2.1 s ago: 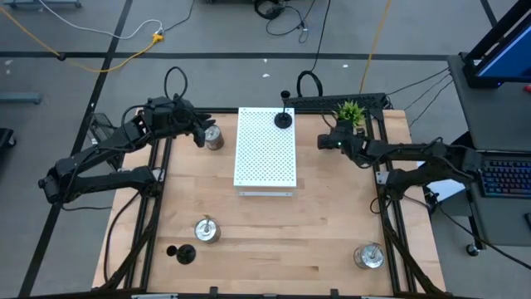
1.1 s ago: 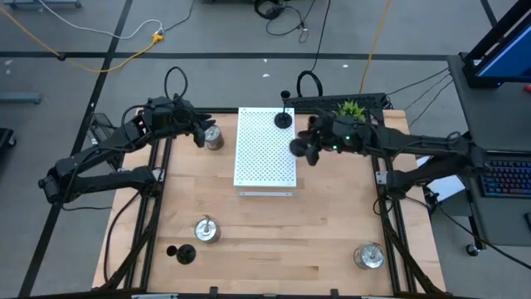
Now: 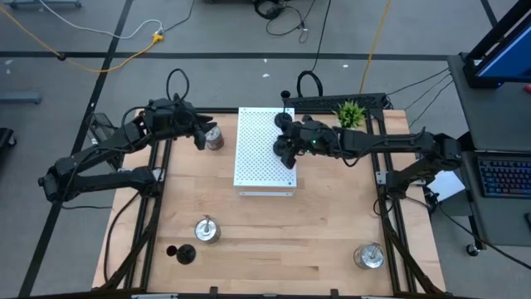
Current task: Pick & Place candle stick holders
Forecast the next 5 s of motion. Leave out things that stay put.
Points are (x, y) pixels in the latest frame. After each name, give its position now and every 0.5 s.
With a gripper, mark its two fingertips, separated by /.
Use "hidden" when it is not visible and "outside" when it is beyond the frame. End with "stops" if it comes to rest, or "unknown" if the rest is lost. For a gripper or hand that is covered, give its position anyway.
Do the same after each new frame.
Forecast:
robot's left gripper: (214, 118)/(217, 123) (214, 118)/(217, 123) (216, 121)/(218, 127) (216, 122)/(219, 128) (218, 127)/(220, 133) (221, 135)/(223, 141) (219, 137)/(220, 143) stops
robot's right gripper: (278, 138)/(278, 137) (278, 138)/(278, 137) (278, 138)/(278, 137) (277, 139)/(279, 136) (276, 141)/(280, 134) (276, 142)/(281, 134) (284, 140)/(290, 132) (290, 141)/(296, 133) (280, 143)/(286, 135) (277, 135)/(280, 132) (275, 132)/(276, 130)

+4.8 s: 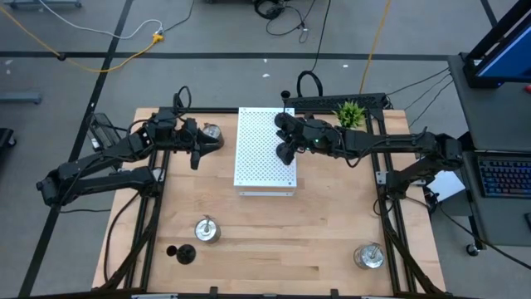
robot's right gripper: (277, 133)/(277, 132) (275, 132)/(276, 130) (275, 132)/(277, 130) (275, 132)/(277, 130) (276, 136)/(280, 131) (277, 140)/(283, 132) (280, 142)/(286, 134) (284, 145)/(290, 136) (301, 151)/(308, 142) (316, 150)/(320, 146) (323, 140)/(323, 140)

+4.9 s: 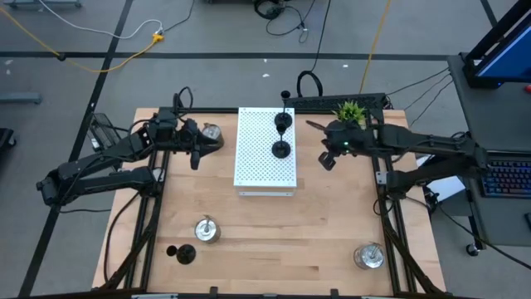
robot's left gripper: (219, 142)/(220, 148) (213, 145)/(215, 151) (191, 153)/(195, 158) (176, 175)/(181, 178) (172, 191)/(177, 194) (170, 211)/(175, 214) (165, 214)/(169, 219) (159, 222)/(164, 227) (144, 243)/(151, 247) (142, 262)/(148, 267) (158, 264)/(163, 270)
robot's right gripper: (321, 142)/(322, 141) (328, 142)/(328, 142) (333, 146)/(333, 146) (332, 150)/(332, 150) stops

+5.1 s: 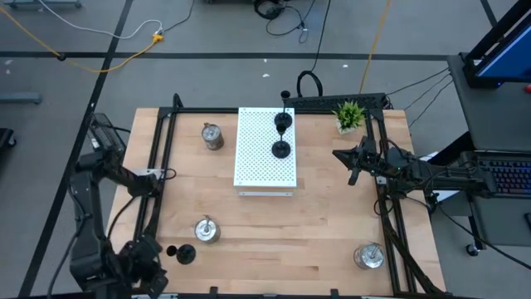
robot's left gripper: (161, 266)/(166, 272) (162, 274)/(167, 280) (161, 277)/(167, 283) (160, 268)/(171, 280) (162, 267)/(173, 278) (162, 265)/(173, 277) (161, 260)/(173, 271) (165, 263)/(177, 274) (164, 264)/(175, 276) (166, 261)/(177, 273) (168, 258)/(178, 269)

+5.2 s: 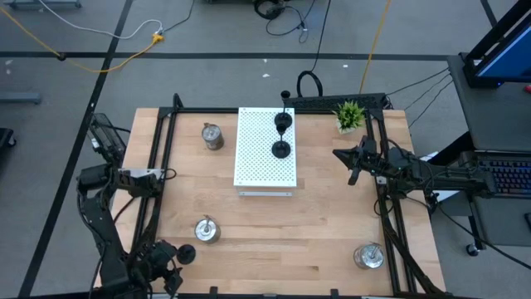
black candlestick holder: (182, 253) (182, 253) (182, 253) (182, 253) (183, 252) (185, 251) (186, 251) (185, 246) (184, 239) (202, 222) (234, 197)
robot's left gripper: (168, 256)/(178, 268) (165, 256)/(176, 267) (167, 246)/(179, 257) (171, 238)/(183, 249) (176, 235)/(187, 245) (182, 238)/(185, 241) (189, 238)/(189, 239) (184, 239)/(184, 239) (182, 234)/(182, 234) (213, 210)/(213, 211) (243, 189)/(244, 190)

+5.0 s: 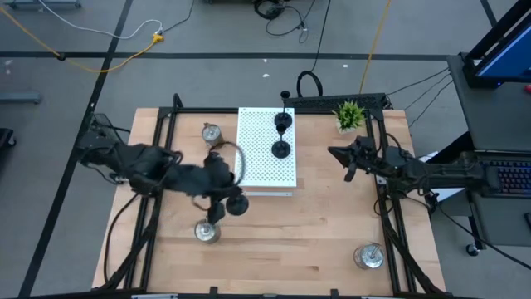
black candlestick holder: (234, 197) (257, 170) (267, 150) (280, 157) (290, 176) (289, 177) (289, 178) (289, 179) (285, 177) (287, 172) (292, 168)
robot's left gripper: (243, 189)/(244, 190) (265, 164)/(265, 165) (274, 143)/(274, 144) (282, 148)/(281, 149) (294, 167)/(294, 167) (295, 175)/(295, 175) (295, 177)/(295, 178) (295, 180)/(294, 180) (294, 181)/(294, 181) (293, 176)/(292, 180) (279, 168)/(278, 182)
robot's right gripper: (328, 149)/(328, 148) (319, 147)/(319, 147) (300, 149)/(300, 149) (290, 161)/(291, 158) (285, 180)/(286, 170) (284, 179)/(285, 169) (284, 179)/(285, 171) (283, 177)/(283, 172) (279, 174)/(279, 171) (280, 171)/(280, 170) (281, 167)/(281, 167)

